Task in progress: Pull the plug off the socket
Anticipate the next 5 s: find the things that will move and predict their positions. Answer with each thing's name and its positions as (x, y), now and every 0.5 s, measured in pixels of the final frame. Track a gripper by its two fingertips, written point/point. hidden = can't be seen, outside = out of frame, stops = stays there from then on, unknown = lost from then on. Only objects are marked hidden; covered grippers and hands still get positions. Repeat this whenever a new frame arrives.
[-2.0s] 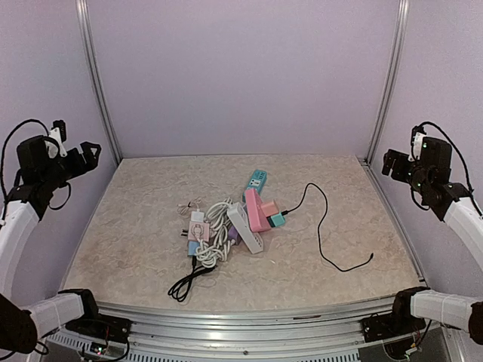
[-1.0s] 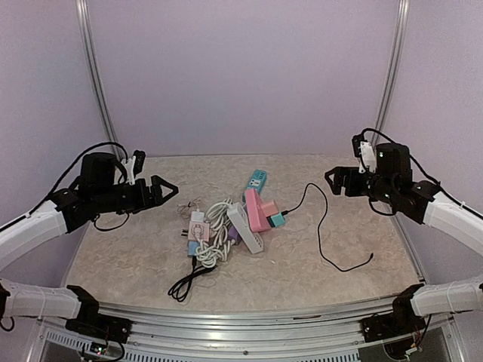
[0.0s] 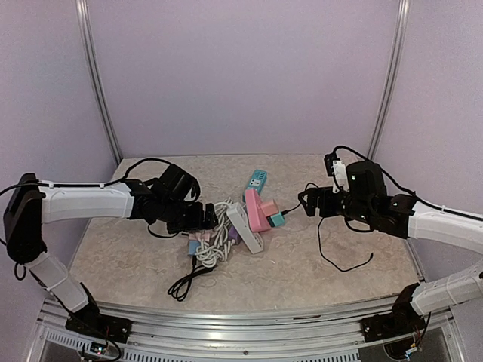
pink triangular socket: (256, 211) (256, 211) (256, 211) (256, 211) (256, 211) (255, 211) (254, 212) (249, 215) (248, 216) stops
pink plug: (269, 208) (269, 208) (269, 208) (269, 208) (269, 208) (268, 207) (267, 207) (260, 206) (258, 206) stops
teal charger plug: (277, 219) (277, 219) (277, 219) (277, 219) (277, 219) (276, 219) (276, 218) (270, 215) stops
thin black charging cable: (325, 226) (325, 226) (325, 226) (325, 226) (325, 226) (324, 225) (322, 224) (312, 215) (309, 213) (307, 210) (303, 208)
purple power strip: (237, 228) (237, 228) (237, 228) (237, 228) (237, 228) (234, 232) (230, 236) (224, 237) stops
teal power strip: (254, 186) (254, 186) (254, 186) (254, 186) (254, 186) (252, 189) (249, 191) (244, 194) stops
bundled white cords: (216, 234) (216, 234) (216, 234) (216, 234) (216, 234) (206, 234) (195, 235) (186, 235) (186, 238) stops
pink cube socket with chargers: (198, 232) (198, 232) (198, 232) (198, 232) (198, 232) (187, 232) (174, 232) (164, 231) (167, 233) stops
coiled black cable: (188, 281) (188, 281) (188, 281) (188, 281) (188, 281) (177, 281) (164, 281) (153, 277) (154, 280) stops
robot's left gripper: (190, 227)/(218, 223) (189, 229)/(218, 226) (175, 238)/(205, 235) (180, 239)/(209, 236) (183, 242)/(212, 241) (186, 241)/(208, 240) (168, 240)/(188, 239) (157, 235)/(175, 236) (153, 223)/(181, 221) (194, 208)/(220, 197) (211, 227)/(232, 212)
robot's right gripper: (298, 197)/(325, 194) (283, 206)/(310, 196) (279, 209)/(305, 199) (279, 208)/(306, 199) (280, 207)/(308, 199) (280, 207)/(308, 199) (280, 206)/(308, 199) (279, 207)/(306, 200) (279, 206)/(306, 200) (282, 207)/(310, 201) (285, 208)/(313, 202)

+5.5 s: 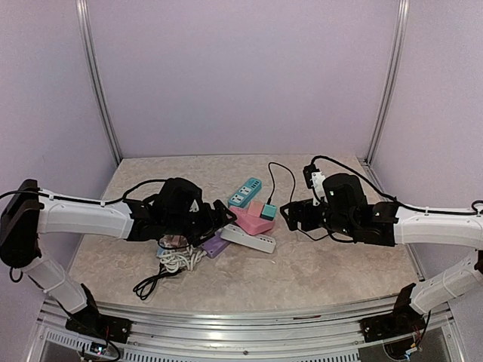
pink plug: (255, 209) (255, 209) (255, 210) (256, 210) (257, 209) (258, 208) (260, 207) (263, 207) (264, 206) stops
teal charger plug: (268, 212) (268, 212) (268, 213) (269, 213) (270, 212) (271, 211) (272, 211) (275, 210) stops
thin black charging cable: (299, 206) (299, 206) (299, 206) (299, 206) (299, 206) (300, 206) (302, 205) (306, 205) (307, 206) (309, 207) (311, 209)
robot's left gripper: (214, 234)/(236, 217) (215, 246)/(232, 232) (216, 242)/(231, 228) (220, 244)/(232, 231) (223, 242)/(234, 231) (224, 237)/(234, 226) (225, 233)/(232, 225) (227, 230)/(232, 222) (225, 230)/(230, 222) (226, 228)/(231, 221) (227, 226)/(232, 219)
robot's right gripper: (280, 210)/(307, 205) (280, 211)/(307, 206) (279, 213)/(306, 208) (279, 214)/(306, 208) (277, 215)/(304, 210) (269, 221)/(297, 216) (265, 216)/(288, 224) (265, 219)/(284, 232) (263, 219)/(280, 235) (259, 221)/(285, 229) (251, 227)/(280, 232)

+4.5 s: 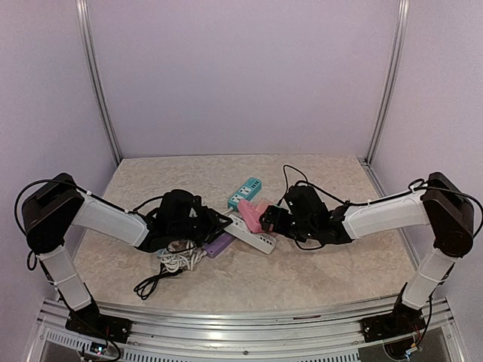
pink triangular socket: (255, 217) (255, 215) (256, 214) (254, 212) (247, 208) (245, 208) (245, 210) (248, 220) (251, 231) (252, 242) (254, 246)
pink plug: (266, 207) (267, 207) (268, 206) (266, 204) (259, 199) (256, 198) (257, 200) (261, 215) (267, 232) (270, 245) (273, 251)
teal charger plug: (276, 211) (278, 213) (278, 213) (277, 211) (271, 206) (267, 203) (268, 206) (271, 225) (274, 246) (274, 260) (276, 266)
thin black charging cable: (309, 207) (311, 209) (311, 209) (311, 207) (307, 204) (305, 204) (308, 208) (318, 229) (328, 252) (332, 267) (333, 279)
white power strip: (250, 235) (250, 233) (250, 233) (250, 232) (247, 229) (244, 227) (242, 230) (238, 235) (234, 241) (235, 248) (236, 251)
robot's left gripper: (226, 228)/(231, 221) (227, 226)/(232, 219) (227, 227)/(233, 220) (228, 227)/(233, 221) (225, 228)/(231, 222) (222, 228)/(229, 223) (219, 228)/(226, 222) (213, 220)/(219, 218) (217, 222)/(222, 223) (220, 225)/(224, 227) (224, 227)/(228, 230)
robot's right gripper: (260, 219)/(285, 228) (251, 227)/(280, 232) (247, 227)/(273, 233) (250, 225)/(267, 231) (250, 225)/(259, 229) (252, 224)/(257, 227) (269, 212)/(285, 218) (269, 207)/(293, 201) (269, 194)/(286, 183) (262, 219)/(271, 211) (260, 227)/(263, 220)

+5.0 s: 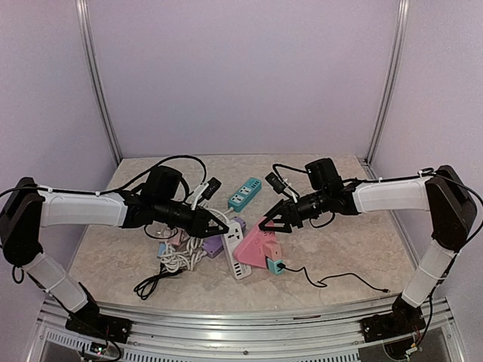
pink triangular socket: (254, 246) (255, 248) (255, 252) (257, 253) (261, 249) (266, 242) (280, 206) (290, 185) (295, 178) (298, 174) (305, 137)
pink plug: (272, 250) (273, 254) (270, 258) (270, 261) (275, 256) (281, 247) (286, 214) (291, 193) (294, 183) (296, 179) (302, 143)
teal charger plug: (275, 265) (276, 269) (273, 274) (271, 278) (277, 275) (282, 267) (283, 234) (284, 212) (286, 202) (288, 198) (292, 162)
thin black charging cable: (333, 279) (331, 283) (323, 294) (313, 304) (307, 306) (297, 302) (270, 282) (256, 267) (256, 260) (257, 258) (265, 243)
white power strip: (236, 250) (236, 252) (235, 253) (236, 253) (239, 249) (242, 245) (259, 229) (269, 220) (272, 220) (273, 224) (274, 224)
robot's left gripper: (224, 227)/(228, 230) (225, 228)/(229, 231) (226, 229)/(230, 231) (226, 226)/(230, 229) (228, 224)/(230, 226) (227, 221)/(230, 223) (241, 202)/(247, 201) (250, 205)/(255, 203) (249, 211)/(259, 207) (240, 214)/(258, 208) (213, 181)/(234, 175)
robot's right gripper: (260, 227)/(263, 221) (259, 233)/(260, 227) (259, 234)/(258, 230) (261, 234)/(260, 231) (266, 226)/(263, 224) (271, 221)/(268, 218) (288, 176)/(290, 173) (306, 154)/(309, 152) (307, 151)/(311, 150) (311, 148)/(315, 147) (320, 118)/(324, 117)

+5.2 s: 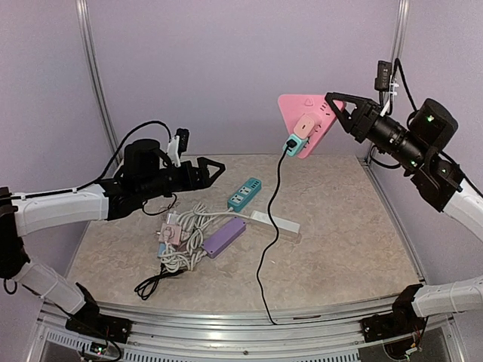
pink triangular socket: (309, 120) (303, 140) (305, 146) (308, 149) (309, 158) (310, 162) (305, 171) (293, 184) (285, 193) (278, 199) (272, 205)
pink plug: (305, 126) (298, 145) (299, 149) (301, 152) (302, 161) (303, 164) (299, 174) (290, 189) (285, 199) (283, 207) (281, 215)
teal charger plug: (294, 145) (289, 163) (290, 166) (291, 168) (293, 177) (294, 180) (290, 190) (283, 206) (280, 217) (279, 226) (279, 235)
thin black charging cable: (269, 236) (262, 243) (259, 243) (259, 242) (259, 236) (254, 213) (241, 225) (235, 244) (238, 258) (244, 271) (251, 284)
robot's left gripper: (204, 172)/(224, 168) (224, 193)/(234, 203) (241, 246)/(251, 261) (256, 266)/(259, 270) (252, 263)/(253, 263) (247, 215)/(247, 216) (214, 204)/(224, 206) (170, 186)/(183, 187) (215, 169)/(223, 177) (232, 183)/(242, 192) (250, 186)/(255, 197)
robot's right gripper: (328, 96)/(332, 96) (317, 120)/(322, 120) (321, 122)/(326, 123) (321, 126)/(327, 128) (320, 138)/(326, 139) (321, 140)/(328, 141) (314, 148)/(320, 149) (300, 162)/(306, 161) (290, 167)/(292, 164) (284, 175)/(283, 173) (280, 180)/(278, 177)

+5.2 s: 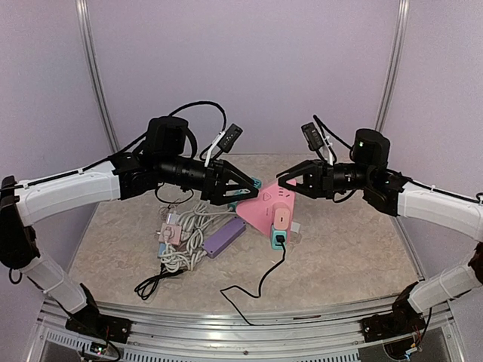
pink triangular socket: (269, 207) (267, 213) (266, 216) (265, 218) (244, 202) (219, 188) (218, 198) stops
pink plug: (281, 217) (279, 221) (278, 225) (277, 225) (257, 207) (234, 190) (232, 200) stops
teal charger plug: (278, 238) (277, 243) (277, 246) (277, 246) (260, 225) (238, 206) (235, 216) stops
thin black charging cable: (253, 289) (251, 291) (250, 292) (250, 292) (247, 276) (241, 260) (238, 267) stops
robot's left gripper: (254, 185)/(258, 194) (264, 196)/(267, 203) (267, 203)/(269, 208) (267, 205)/(269, 208) (242, 193)/(246, 195) (215, 175)/(222, 176) (216, 187)/(222, 189) stops
robot's right gripper: (279, 182)/(277, 180) (274, 188)/(272, 185) (272, 192)/(270, 189) (271, 192)/(270, 189) (273, 174)/(283, 167) (268, 181)/(285, 178) (236, 193)/(252, 189) (227, 204)/(240, 199) (228, 208)/(237, 205) (227, 207)/(235, 205) (227, 204)/(234, 202)

